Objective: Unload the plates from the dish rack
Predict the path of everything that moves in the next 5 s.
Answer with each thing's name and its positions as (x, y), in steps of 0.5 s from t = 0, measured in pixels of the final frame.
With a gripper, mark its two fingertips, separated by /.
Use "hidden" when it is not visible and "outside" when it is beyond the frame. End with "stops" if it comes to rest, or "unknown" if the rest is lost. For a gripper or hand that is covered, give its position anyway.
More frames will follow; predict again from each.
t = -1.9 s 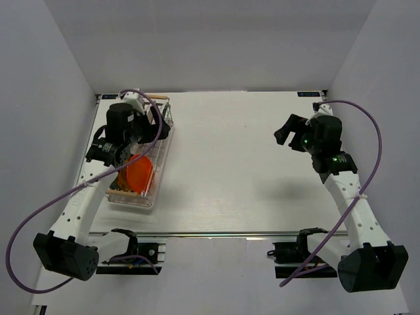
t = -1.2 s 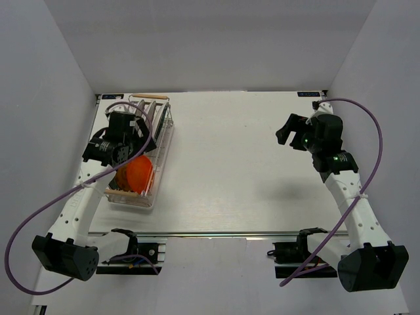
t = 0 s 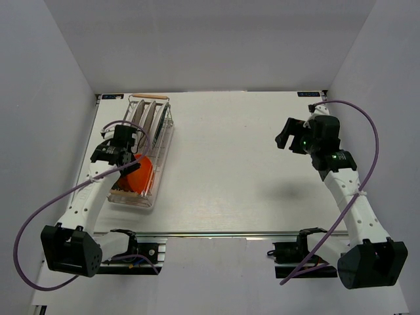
orange plate: (140, 173) (138, 171) (134, 159) (131, 134) (186, 125) (207, 137) (218, 139) (245, 145) (262, 156) (265, 160) (266, 161)
robot's left gripper: (125, 172)/(131, 169) (124, 171)/(127, 170) (119, 163)/(121, 162) (113, 142)/(114, 142) (167, 124)/(168, 124) (190, 137)/(191, 137) (192, 140)/(198, 140) (145, 143)/(167, 136) (111, 164)/(133, 152) (107, 169)/(129, 158) (110, 173)/(129, 164)
robot's right gripper: (277, 138)/(296, 142) (276, 139)/(296, 143) (275, 140)/(295, 144) (272, 140)/(291, 143) (257, 136)/(271, 133) (231, 139)/(238, 135) (229, 137)/(229, 137) (262, 139)/(262, 139) (275, 158)/(276, 158) (277, 158)/(285, 164) (280, 152)/(295, 161)

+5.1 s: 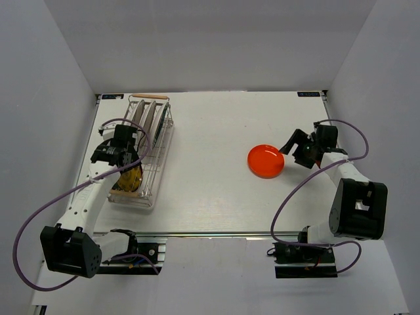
yellow patterned plate: (129, 173) (129, 173) (128, 170) (124, 152) (142, 124) (185, 124) (209, 131) (221, 132) (248, 138) (270, 152) (269, 159)
robot's left gripper: (111, 172)/(129, 164) (112, 173)/(124, 168) (114, 176)/(114, 176) (111, 161)/(111, 161) (116, 137)/(116, 137) (172, 127)/(172, 127) (195, 137)/(195, 137) (193, 139)/(199, 139) (154, 139)/(175, 133) (112, 157)/(135, 145) (108, 161)/(129, 149)
robot's right gripper: (280, 151)/(295, 160) (281, 152)/(296, 162) (281, 153)/(296, 163) (279, 147)/(294, 157) (273, 141)/(287, 147) (252, 137)/(261, 134) (227, 137)/(234, 133) (230, 135)/(230, 135) (261, 138)/(261, 139) (283, 159)/(283, 159) (277, 163)/(283, 166)

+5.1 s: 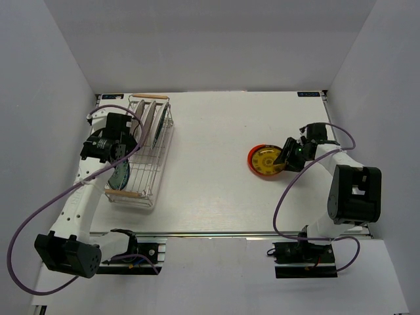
blue-green patterned plate: (118, 171) (118, 171) (118, 171) (118, 171) (118, 171) (118, 162) (135, 166) stops
robot's left gripper: (105, 161)/(127, 149) (99, 167)/(120, 156) (102, 167)/(121, 159) (103, 167)/(114, 163) (104, 167)/(110, 165) (103, 158)/(107, 157) (106, 154)/(107, 154) (111, 164)/(133, 154) (120, 179)/(139, 166) (124, 187)/(141, 172) (125, 188)/(139, 174)
robot's right gripper: (274, 163)/(284, 168) (277, 163)/(294, 171) (280, 158)/(296, 167) (280, 158)/(297, 166) (278, 158)/(295, 167) stops

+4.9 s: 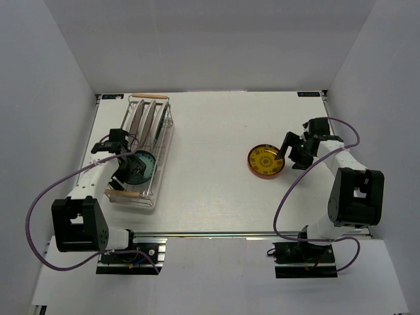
blue-green patterned plate: (137, 167) (138, 167) (140, 164) (140, 164) (136, 165) (126, 153) (123, 135) (171, 133) (211, 143) (222, 149) (225, 149)
robot's left gripper: (125, 190)/(141, 175) (127, 185)/(139, 172) (129, 180)/(133, 176) (128, 178)/(129, 176) (122, 172)/(123, 171) (116, 166)/(117, 165) (104, 146)/(105, 145) (154, 131)/(155, 131) (195, 139)/(196, 139) (203, 143)/(204, 143) (204, 143)/(205, 143)
robot's right gripper: (276, 159)/(292, 167) (276, 159)/(292, 167) (276, 158)/(292, 166) (276, 157)/(293, 165) (276, 157)/(293, 165) (277, 155)/(293, 163) (274, 152)/(290, 159) (254, 142)/(266, 143) (234, 134)/(244, 134) (235, 137)/(237, 137) (238, 141)/(238, 141)

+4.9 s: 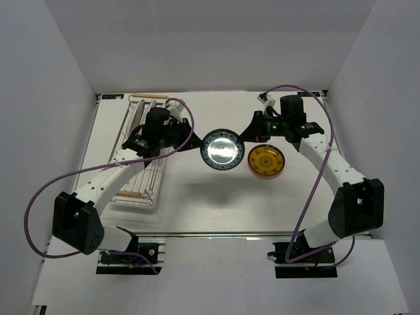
blue-green patterned plate: (222, 149) (236, 149) (258, 152) (274, 158) (269, 160) stops
robot's left gripper: (203, 144)/(204, 144) (199, 143)/(215, 140) (167, 132)/(188, 129) (145, 138)/(168, 132) (142, 140)/(165, 133) (123, 137)/(146, 128) (119, 121)/(143, 119) (119, 127)/(138, 126) (125, 127)/(132, 127) (122, 128)/(124, 128) (118, 124)/(119, 124)
robot's right gripper: (237, 139)/(237, 139) (247, 142)/(247, 142) (283, 148)/(283, 148) (292, 157)/(292, 157) (281, 157)/(291, 161) (275, 156)/(291, 162) stops

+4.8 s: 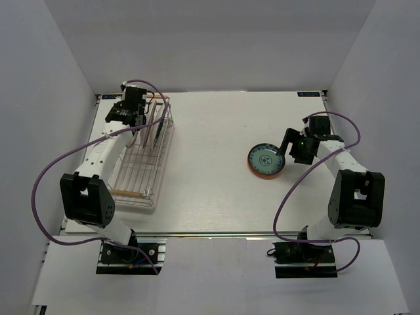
white plate with red characters: (134, 123) (157, 115) (180, 108) (206, 124) (222, 144) (224, 146) (223, 148) (222, 150) stops
robot's left gripper: (120, 127)/(121, 127) (107, 108)/(109, 108) (126, 84)/(128, 84) (188, 119)/(189, 119) (206, 128)/(207, 128) (195, 126)/(210, 128) (143, 125)/(166, 119) (129, 130)/(152, 122) (125, 129)/(148, 121) (122, 130)/(144, 122) (128, 124)/(152, 119)
robot's right gripper: (277, 154)/(294, 161) (278, 153)/(295, 159) (277, 134)/(293, 137) (263, 129)/(273, 125) (243, 140)/(249, 137) (245, 143)/(245, 143) (246, 142)/(246, 142) (238, 147)/(240, 147) (229, 144)/(242, 147) (235, 137)/(251, 138) (244, 134)/(262, 134)

